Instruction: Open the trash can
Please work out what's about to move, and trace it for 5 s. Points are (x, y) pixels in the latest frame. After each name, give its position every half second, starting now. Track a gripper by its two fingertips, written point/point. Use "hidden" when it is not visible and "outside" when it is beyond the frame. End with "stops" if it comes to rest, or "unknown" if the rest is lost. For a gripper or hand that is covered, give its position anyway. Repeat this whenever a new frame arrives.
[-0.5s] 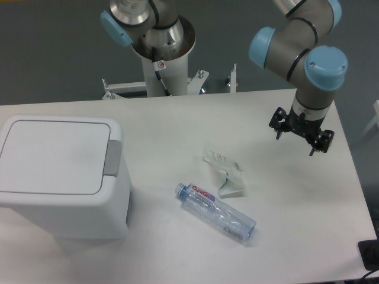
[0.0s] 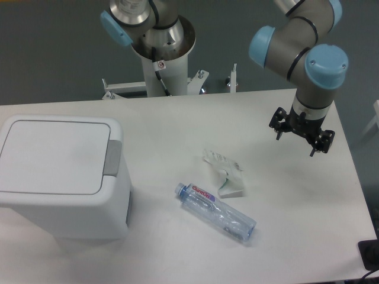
white trash can lid: (54, 157) (54, 157) (54, 157) (54, 157) (54, 157) (54, 157) (54, 157) (45, 154) (24, 148) (8, 144) (8, 144)
gripper: (311, 152)/(281, 137) (305, 156)/(273, 143) (276, 176)/(240, 169) (235, 181)/(197, 174) (196, 182)/(153, 174) (171, 170)/(127, 159) (159, 172)/(116, 160) (159, 173)/(117, 161) (160, 172)/(117, 161) (218, 169)/(176, 162) (286, 149)/(248, 146)

